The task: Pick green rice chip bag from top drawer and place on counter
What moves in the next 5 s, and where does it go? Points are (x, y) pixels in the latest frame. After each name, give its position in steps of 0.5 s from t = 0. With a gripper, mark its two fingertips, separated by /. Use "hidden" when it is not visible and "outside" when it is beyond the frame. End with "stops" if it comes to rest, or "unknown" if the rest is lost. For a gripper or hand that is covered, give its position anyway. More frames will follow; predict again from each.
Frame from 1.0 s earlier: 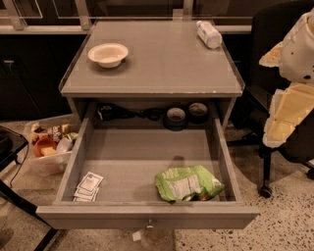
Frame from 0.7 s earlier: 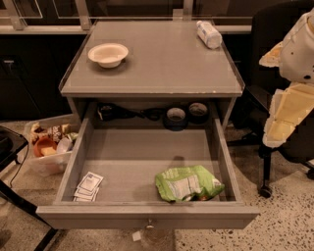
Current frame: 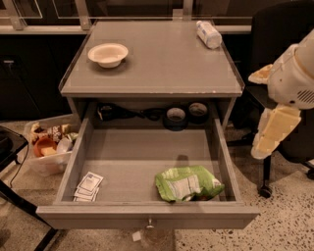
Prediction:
robot gripper with yellow fingers: (249, 79)/(257, 156) (219, 102)/(232, 172) (197, 121)/(214, 185) (182, 137)/(201, 197) (177, 143)/(197, 202) (177, 144)/(197, 203) (179, 143)/(200, 202) (182, 143)/(201, 202) (189, 140)/(209, 200) (186, 138)/(210, 197) (183, 137)/(211, 194)

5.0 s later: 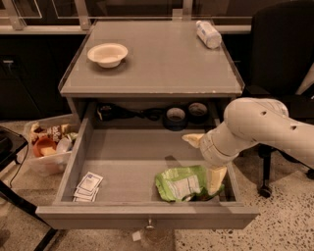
green rice chip bag: (188, 184) (188, 184) (188, 183) (187, 177) (185, 160) (190, 134) (187, 101) (179, 65) (179, 39) (183, 39) (184, 47)
robot gripper with yellow fingers: (183, 137)/(211, 194) (177, 145)/(214, 196) (180, 157)/(214, 198) (185, 162)/(210, 194) (190, 151)/(203, 181) (200, 125)/(209, 160) (198, 95)/(203, 129) (189, 62)/(192, 93) (184, 41)/(185, 67) (185, 40)/(184, 63) (184, 48)/(184, 69)

